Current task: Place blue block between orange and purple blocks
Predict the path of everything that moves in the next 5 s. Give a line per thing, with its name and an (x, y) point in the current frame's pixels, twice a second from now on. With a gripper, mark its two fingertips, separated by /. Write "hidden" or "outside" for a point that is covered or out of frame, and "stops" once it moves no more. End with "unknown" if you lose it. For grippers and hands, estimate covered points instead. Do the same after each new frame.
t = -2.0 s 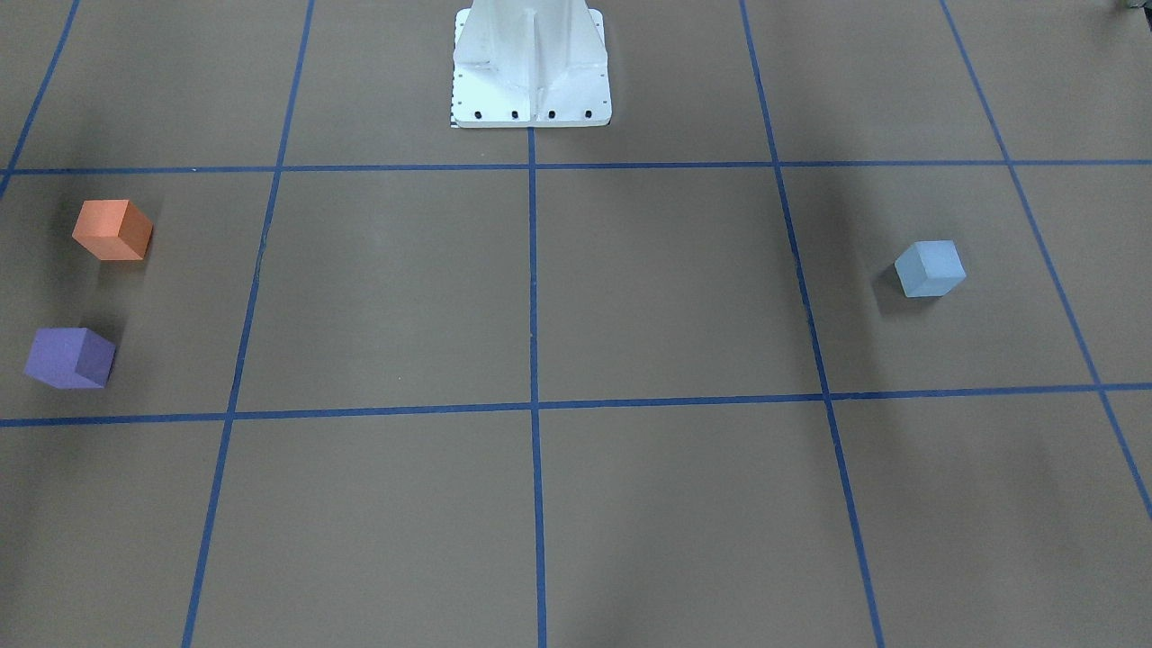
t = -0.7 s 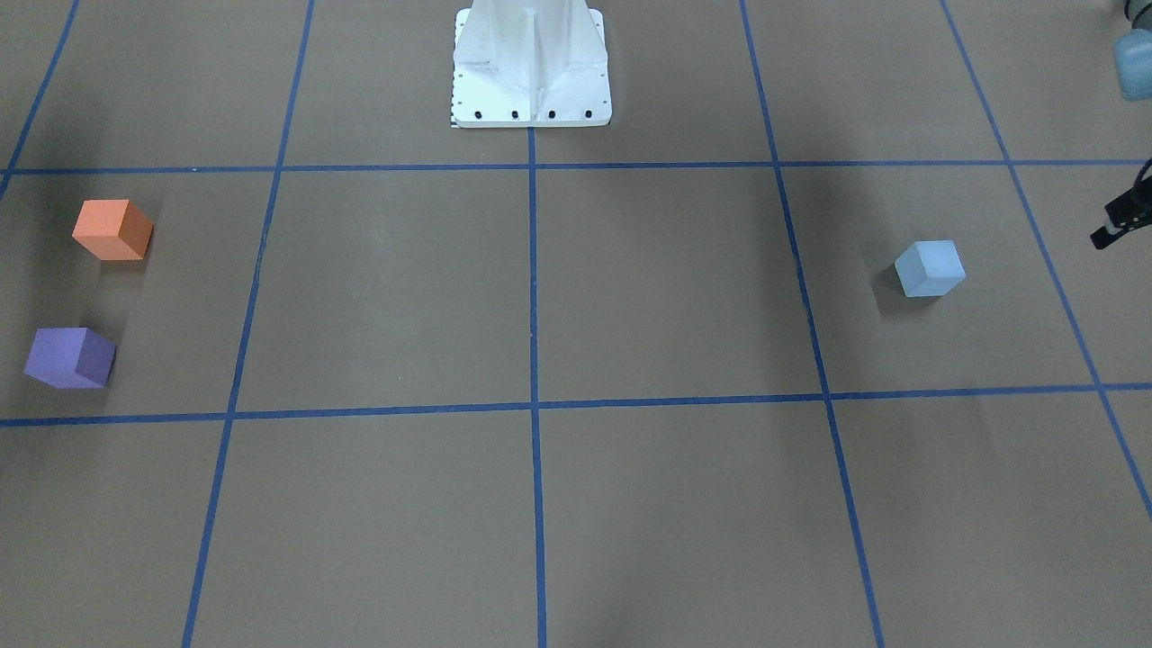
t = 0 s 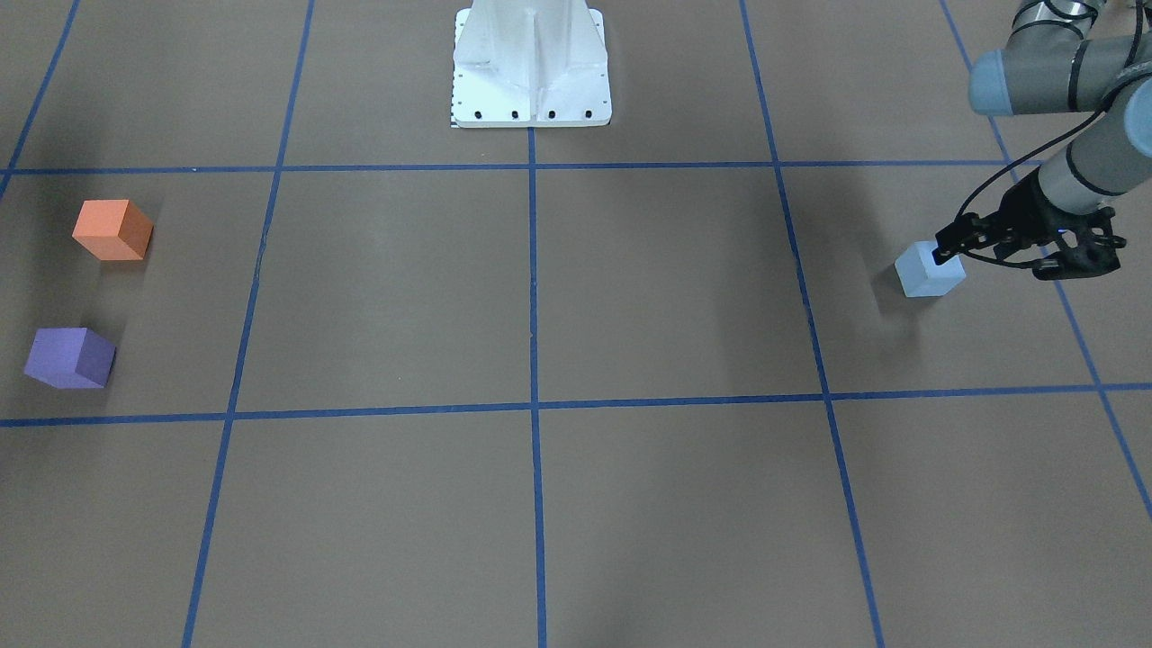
light blue block: (929, 268) (929, 268) (928, 268) (916, 274) (854, 275) (707, 269) (572, 265) (509, 266) (446, 268) stops
robot's left gripper: (991, 255)/(935, 259) (966, 257)/(909, 261) (955, 260)/(899, 263) (943, 265)/(898, 267) (893, 286)/(858, 283) (753, 283)/(715, 277) (573, 263)/(534, 259) (478, 265)/(440, 262) (464, 259)/(419, 256) (463, 253)/(400, 248) (541, 233)/(469, 230)
robot's right gripper: outside outside outside outside outside outside outside outside outside outside (94, 284)/(22, 294)

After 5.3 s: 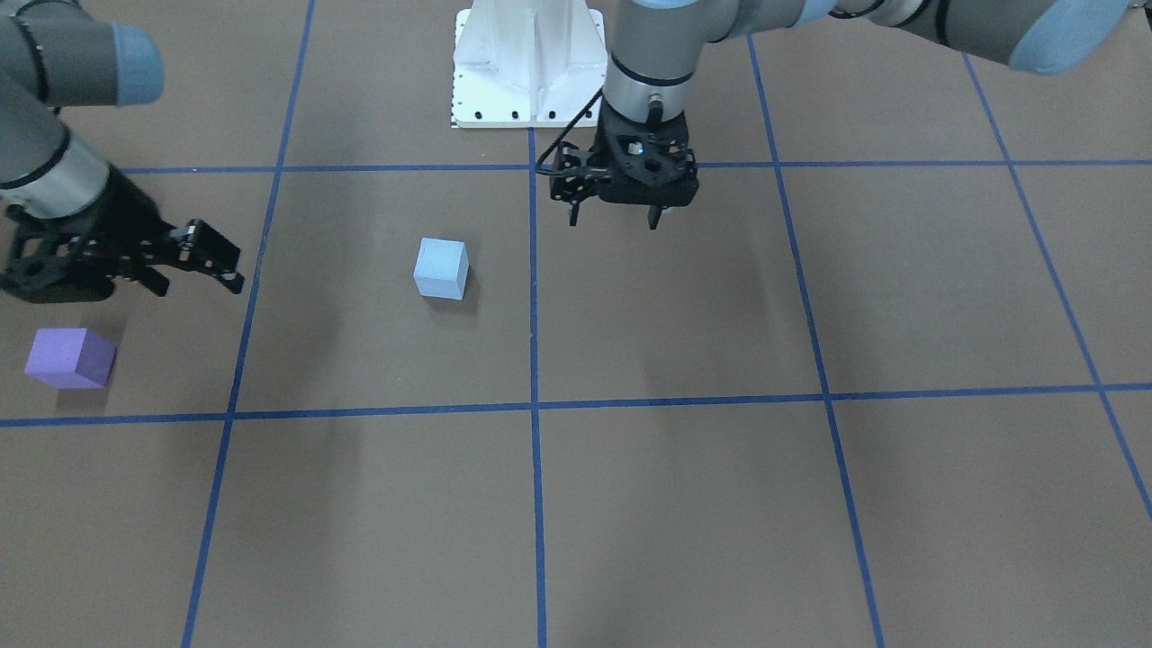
light blue block: (441, 268) (441, 268) (441, 268) (433, 267) (423, 266) (413, 265) (312, 267) (172, 269) (60, 276) (63, 297) (72, 297)
robot's left gripper: (647, 226)/(574, 223) (713, 229)/(641, 226) (715, 230)/(643, 227) (714, 230)/(643, 227) (715, 229)/(643, 227) (715, 229)/(643, 227) (722, 230)/(651, 228) (809, 244)/(736, 241) (941, 254)/(864, 246) (961, 254)/(884, 244) (961, 251)/(883, 242)
robot's right gripper: (239, 287)/(169, 289) (418, 273)/(353, 270) (458, 274)/(396, 271) (465, 268)/(405, 265) (468, 273)/(409, 269) (456, 273)/(419, 271) (298, 274)/(257, 274) (113, 271)/(67, 272) (79, 275)/(35, 274) (78, 299)/(37, 297) (92, 300)/(53, 298)

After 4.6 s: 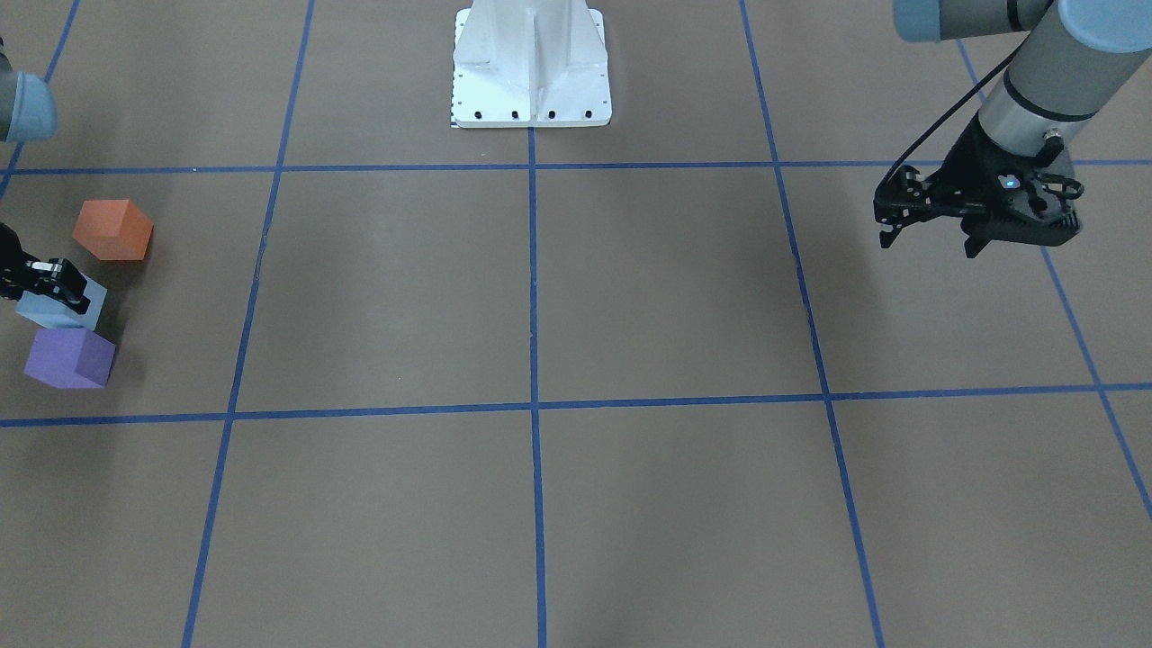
light blue block: (63, 301) (74, 296) (85, 291) (91, 289) stops
robot's left gripper: (962, 253)/(884, 244) (961, 251)/(883, 241) (961, 249)/(882, 240) (960, 247)/(882, 238) (960, 246)/(881, 236) (959, 245)/(881, 235) (1013, 247)/(932, 236) outside/(1074, 250) outside outside outside
robot's right gripper: (79, 302)/(39, 300) (95, 298)/(57, 297) (104, 290)/(66, 290) (109, 288)/(71, 288) (110, 290)/(71, 291) (119, 285)/(54, 287) (65, 267)/outside outside outside outside outside

